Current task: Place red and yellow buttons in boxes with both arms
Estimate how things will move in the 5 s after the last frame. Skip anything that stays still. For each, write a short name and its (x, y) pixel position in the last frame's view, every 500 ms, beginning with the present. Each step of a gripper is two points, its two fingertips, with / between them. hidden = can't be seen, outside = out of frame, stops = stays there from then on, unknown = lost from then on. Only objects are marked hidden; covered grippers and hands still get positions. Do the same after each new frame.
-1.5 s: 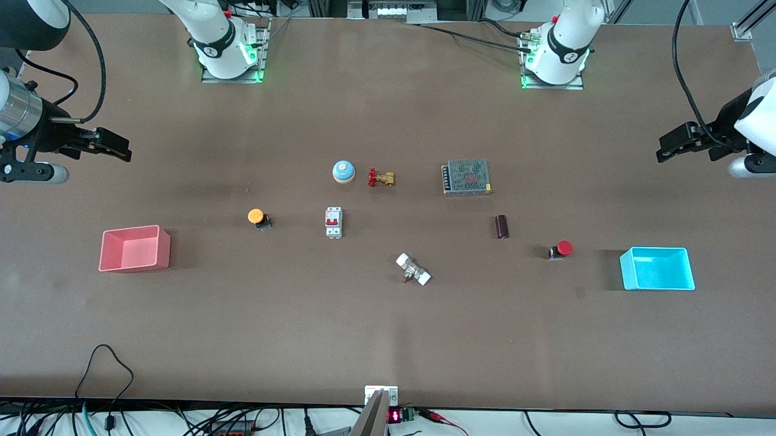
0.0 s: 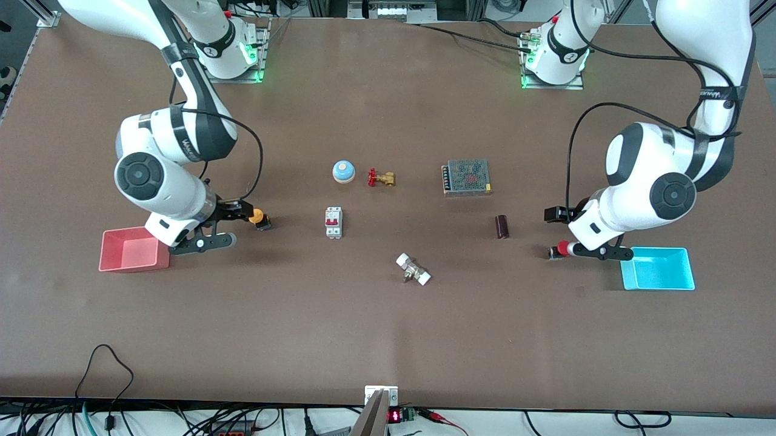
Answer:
yellow push button: (259, 219) (259, 219) (259, 219) (259, 219) (259, 219) (230, 222) (157, 230) (122, 242) (126, 250) (129, 251) (132, 251)
red push button: (560, 251) (560, 251) (560, 251) (560, 251) (560, 251) (560, 251) (560, 251) (560, 251) (577, 251) (647, 241) (670, 252)
robot's left gripper: (549, 219)/(584, 222) (547, 230)/(580, 229) (548, 239)/(580, 238) (547, 244)/(579, 241) (545, 247)/(576, 245) (544, 247)/(572, 244) (548, 251)/(568, 249) (551, 252)/(565, 251) (560, 256)/(574, 256) (639, 241)/(655, 241) (664, 253)/(679, 253)
robot's right gripper: (207, 224)/(244, 218) (226, 222)/(260, 217) (236, 224)/(268, 218) (242, 226)/(271, 220) (251, 223)/(274, 218) (251, 224)/(265, 221) (159, 233)/(176, 231) (113, 242)/(128, 241) (122, 251)/(136, 250) (126, 252)/(140, 252) (128, 252)/(143, 252)

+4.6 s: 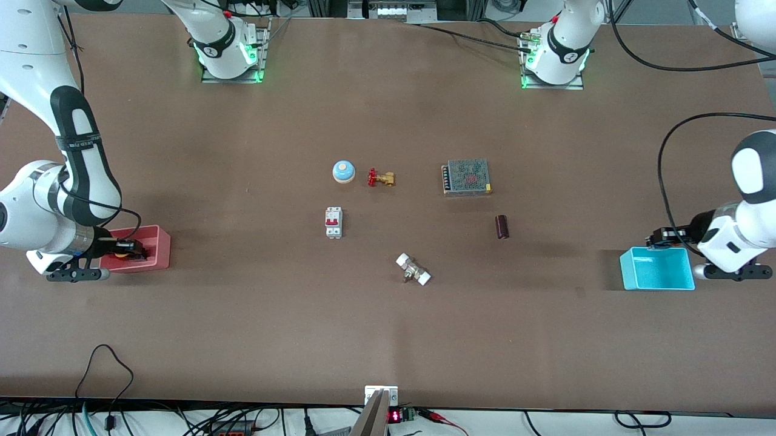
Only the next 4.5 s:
red push button: (662, 239) (672, 256) (666, 269) (659, 268) stops
robot's left gripper: (651, 241)/(667, 241) (665, 258)/(680, 258) (658, 270)/(673, 270) (649, 268)/(664, 268) (646, 271)/(662, 272) (679, 269)/(719, 272) (639, 217)/(688, 219) (672, 197)/(721, 195) (674, 193)/(723, 190) unknown
robot's right gripper: (127, 252)/(141, 252) (128, 253)/(144, 252) (122, 253)/(147, 252) (105, 254)/(138, 251) (63, 226)/(109, 217) (58, 159)/(109, 147) (59, 160)/(109, 149) (45, 160)/(97, 150) (46, 162)/(98, 152) unknown

